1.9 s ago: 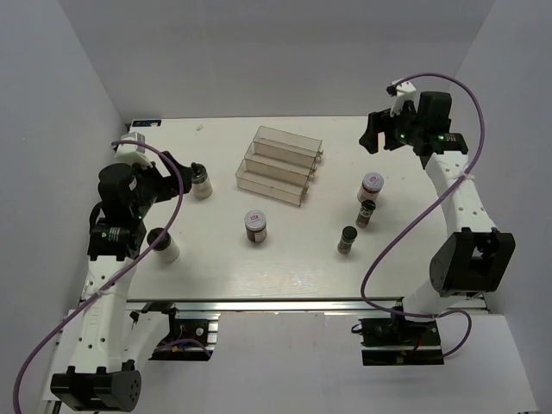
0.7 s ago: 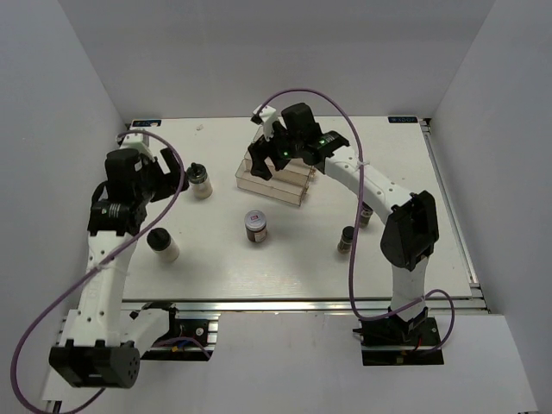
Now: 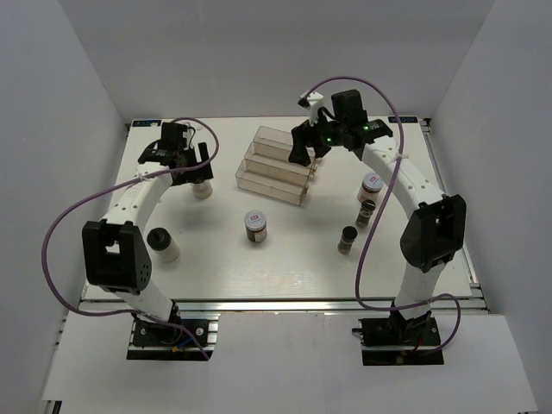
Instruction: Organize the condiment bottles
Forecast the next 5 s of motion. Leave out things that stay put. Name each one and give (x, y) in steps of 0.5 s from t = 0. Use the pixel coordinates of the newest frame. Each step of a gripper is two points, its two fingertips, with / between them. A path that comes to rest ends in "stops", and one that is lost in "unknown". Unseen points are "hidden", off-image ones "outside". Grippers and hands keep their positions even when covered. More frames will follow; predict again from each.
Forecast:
white squeeze bottle with black cap: (200, 181) (200, 181) (200, 181) (200, 181) (203, 182) (222, 132) (252, 125) (264, 120) (267, 125) (267, 130) (267, 137)
robot's left gripper: (181, 182)/(208, 177) (183, 177)/(209, 173) (185, 174)/(207, 171) (187, 176)/(206, 173) (190, 175)/(209, 172) (207, 126)/(228, 122) (240, 116)/(258, 113) (251, 110)/(269, 106) (255, 120)/(272, 118) (255, 122)/(272, 121) (258, 132)/(277, 132)
robot's right gripper: (289, 159)/(305, 145) (299, 163)/(313, 149) (306, 160)/(321, 146) (310, 159)/(325, 146) (313, 157)/(327, 145) (322, 159)/(322, 159) (323, 164)/(323, 164) (325, 168)/(325, 168) stops

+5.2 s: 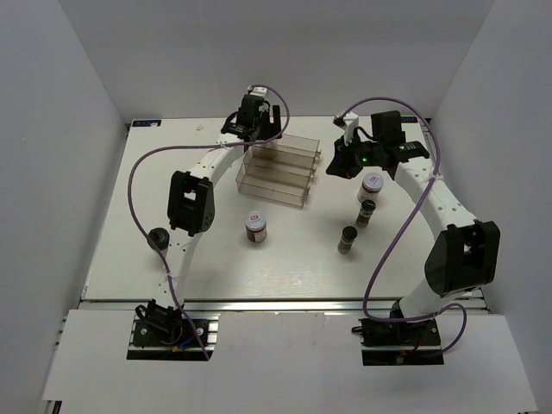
white squeeze bottle with black cap: (163, 245) hidden hidden (163, 245) (163, 245) (163, 245) (163, 245) (163, 245) (174, 227) (200, 192) (253, 151)
robot's left gripper: (257, 131)/(279, 131) (253, 114)/(277, 114) (215, 98)/(245, 94) (152, 147)/(185, 137) (152, 171)/(185, 160) (156, 179)/(189, 169) (156, 180)/(189, 170) (156, 181)/(188, 170) (152, 173)/(184, 161) (158, 147)/(188, 136) (189, 155)/(217, 147)
robot's right gripper: (327, 171)/(328, 170) (319, 182)/(330, 165) (284, 211)/(288, 186) (219, 253)/(218, 228) (176, 253)/(176, 227) (164, 253)/(166, 227) (156, 251)/(158, 225) (154, 247)/(156, 227) (159, 244)/(161, 224) (186, 188)/(192, 171) (249, 139)/(260, 128)

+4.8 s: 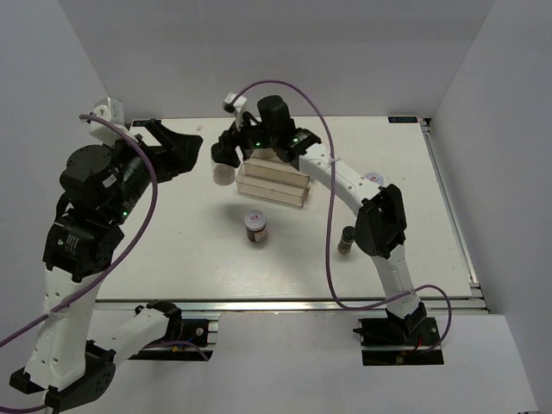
white squeeze bottle with black cap: (223, 166) (283, 136) (288, 135) (292, 134) (295, 136) (296, 142) stops
dark sauce jar with white lid: (255, 226) (255, 226) (255, 226) (255, 226) (255, 226) (255, 226) (255, 226) (255, 226) (255, 226) (257, 226) (264, 215)
robot's left gripper: (172, 145)/(201, 136) (202, 169)/(228, 160) (209, 178)/(234, 169) (209, 184)/(234, 176) (212, 186)/(237, 178) (217, 200)/(241, 192) (226, 217)/(252, 213) (237, 219)/(264, 220) (240, 217)/(266, 220) (247, 223)/(269, 226) (249, 216)/(270, 219)
robot's right gripper: (215, 158)/(224, 144) (276, 126)/(289, 117) (281, 124)/(295, 114) (287, 125)/(301, 116) (287, 130)/(301, 121) (288, 140)/(303, 130) (298, 136)/(315, 124) (332, 160)/(345, 142) (332, 172)/(345, 157) (333, 173)/(345, 158) (334, 176)/(344, 163)

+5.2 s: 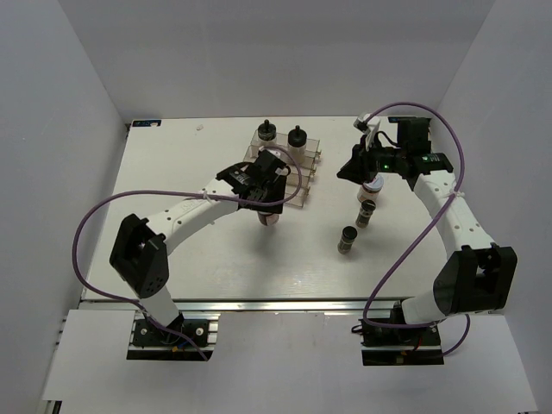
dark sauce jar with white lid: (267, 210) (272, 163) (260, 148) (261, 153) (261, 158) stops
robot's left gripper: (256, 205)/(277, 209) (259, 156)/(280, 156) (250, 142)/(269, 141) (250, 146)/(269, 147) (251, 152)/(270, 152) (249, 148)/(273, 148) (227, 143)/(256, 141) (209, 188)/(237, 183) (209, 192)/(236, 185) stops
robot's right gripper: (338, 174)/(341, 169) (340, 174)/(340, 174) (340, 176)/(340, 176) (340, 178)/(341, 177) (339, 180)/(345, 174) (341, 177)/(359, 167) (359, 168)/(385, 163) (360, 178)/(385, 174) (360, 184)/(384, 181) (363, 186)/(384, 183) (364, 187)/(383, 183)

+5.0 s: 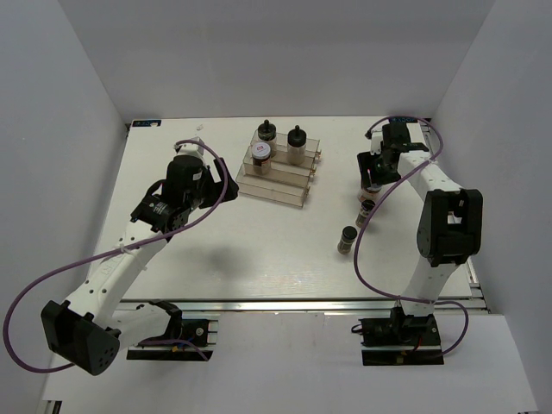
orange sauce jar with white lid: (371, 187) (360, 162) (316, 152) (299, 155) (298, 161) (298, 167) stops
robot's left gripper: (209, 193)/(236, 186) (209, 193)/(236, 187) (209, 195)/(236, 188) (207, 200)/(234, 193) (212, 200)/(238, 194) (235, 196)/(260, 195) (279, 197)/(298, 205) (331, 209)/(353, 221) (340, 221)/(362, 235) (340, 229)/(358, 241) (345, 229)/(357, 237)
robot's right gripper: (364, 187)/(383, 183) (357, 167)/(374, 160) (309, 140)/(323, 129) (290, 152)/(303, 142) (290, 158)/(303, 148) (289, 165)/(305, 153) (308, 145)/(318, 134) (361, 174)/(371, 170) (377, 171)/(390, 167) stops

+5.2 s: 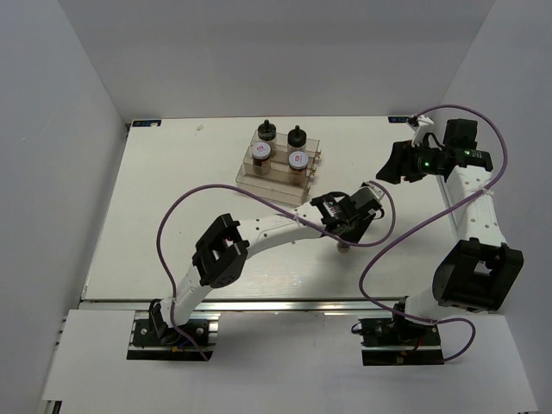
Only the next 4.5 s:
small black-capped spice bottle: (346, 239) (320, 198) (270, 159) (259, 166) (255, 171) stops
robot's left gripper: (343, 229)/(355, 237) (312, 180)/(326, 185) (255, 151)/(269, 152) (252, 160)/(265, 161) (249, 166)/(262, 167) (243, 167)/(266, 168) (241, 163)/(266, 165) (223, 150)/(253, 149) (208, 176)/(237, 173) (203, 182)/(233, 178)
robot's right gripper: (377, 175)/(392, 172) (376, 184)/(394, 178) (364, 196)/(378, 187) (364, 195)/(378, 185) (364, 196)/(379, 186) (363, 196)/(380, 185) (355, 207)/(371, 192) (360, 209)/(378, 195) (361, 210)/(374, 201) (362, 211)/(372, 204)

